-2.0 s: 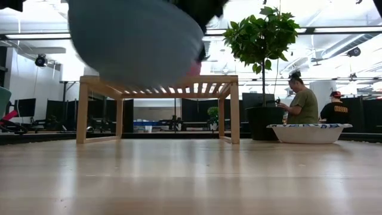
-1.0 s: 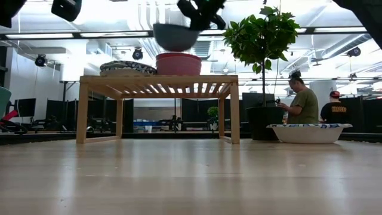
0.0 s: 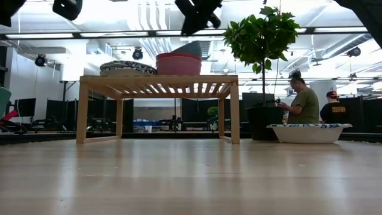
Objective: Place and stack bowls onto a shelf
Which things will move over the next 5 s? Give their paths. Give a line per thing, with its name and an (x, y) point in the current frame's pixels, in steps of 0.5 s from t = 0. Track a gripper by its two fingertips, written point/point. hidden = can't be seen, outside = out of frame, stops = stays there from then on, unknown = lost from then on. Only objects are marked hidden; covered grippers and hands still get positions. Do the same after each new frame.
robot's left gripper: outside outside outside outside outside outside outside (161, 25)/(161, 25) (169, 48)/(169, 48) (160, 23)/(160, 23) outside
robot's right gripper: (182, 34)/(186, 35) (174, 28)/(174, 28) (197, 38)/(197, 38) (195, 36)/(195, 36) (194, 54)/(194, 54) (190, 25)/(190, 25) (198, 29)/(198, 29) (200, 24)/(200, 24) (200, 23)/(200, 23) (200, 25)/(200, 25) (215, 53)/(215, 53)

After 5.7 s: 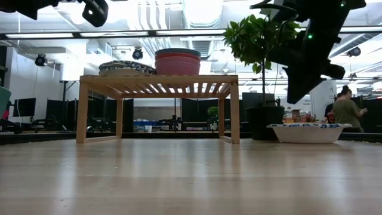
white paper bowl with patterned rim: (309, 133) (310, 133) (303, 126) (247, 73) (175, 12) (163, 15) (162, 17) (154, 22) (141, 10) (129, 17) (122, 38)
robot's left gripper: outside outside outside outside outside outside outside outside outside outside (121, 20)/(121, 20)
robot's right gripper: (291, 101)/(292, 101) (293, 123)/(301, 120) (298, 133)/(299, 132) (242, 48)/(242, 48) outside outside outside outside outside outside outside/(204, 5)

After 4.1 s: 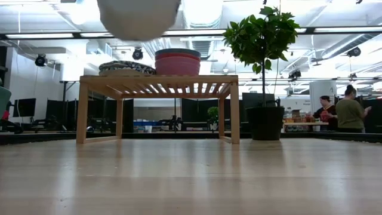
white paper bowl with patterned rim: (138, 7) (126, 20) (121, 43) (124, 50) (125, 55) (125, 55) (125, 55) (125, 57) (126, 62) (126, 67) (126, 67)
robot's left gripper: outside outside (123, 23)/(123, 23) (131, 30)/(132, 30) (131, 29)/(133, 32) (133, 8)/(132, 5) (130, 21)/(130, 21) (128, 43)/(128, 43) (126, 43)/(126, 43) (130, 37)/(130, 37) (100, 4)/(100, 4)
robot's right gripper: outside outside outside/(206, 9) outside/(204, 10) outside/(203, 9) outside/(198, 5) outside/(192, 6) outside/(193, 5) outside/(192, 8) outside/(192, 11) (150, 6)/(158, 20)

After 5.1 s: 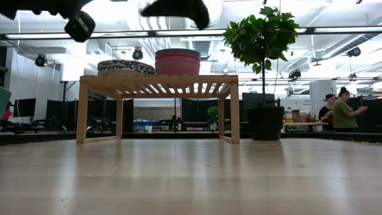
green bowl: (2, 104) (2, 104) (2, 104) (5, 105) (10, 106) (48, 60) (140, 9) (170, 25) (172, 38) (173, 39) (171, 43)
robot's right gripper: outside/(146, 15) outside/(68, 8) (4, 52)/(33, 67) (10, 92)/(39, 104) (3, 124)/(22, 130) (75, 65)/(75, 65) (168, 1)/(168, 1) (188, 33)/(188, 33) (186, 37)/(186, 37) stops

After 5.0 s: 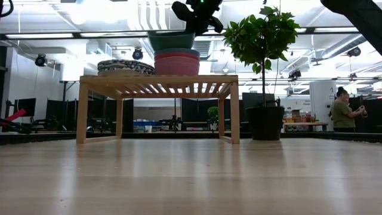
green bowl: (171, 43) (174, 46) (177, 49) (178, 51) (179, 54) stops
robot's left gripper: outside outside outside outside outside outside outside (100, 1)/(100, 1) (101, 26)/(101, 26) (81, 29)/(81, 29) (71, 27)/(71, 27)
robot's right gripper: (185, 38)/(187, 39) (186, 33)/(192, 34) (180, 28)/(184, 29) (179, 44)/(179, 44) (185, 40)/(185, 40) (187, 32)/(187, 32) (203, 15)/(203, 15) (232, 13)/(232, 13) (251, 34)/(251, 34) (277, 47)/(277, 47) (282, 42)/(282, 42)

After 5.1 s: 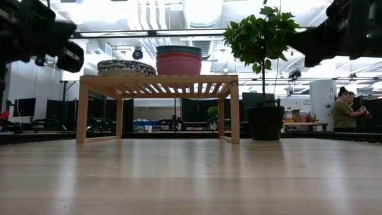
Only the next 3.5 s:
robot's left gripper: (73, 28)/(73, 28) (89, 52)/(89, 52) (93, 60)/(93, 60) (94, 64)/(94, 64) stops
robot's right gripper: (283, 37)/(283, 37) (294, 31)/(294, 31) (308, 14)/(308, 14) (310, 56)/(310, 56) stops

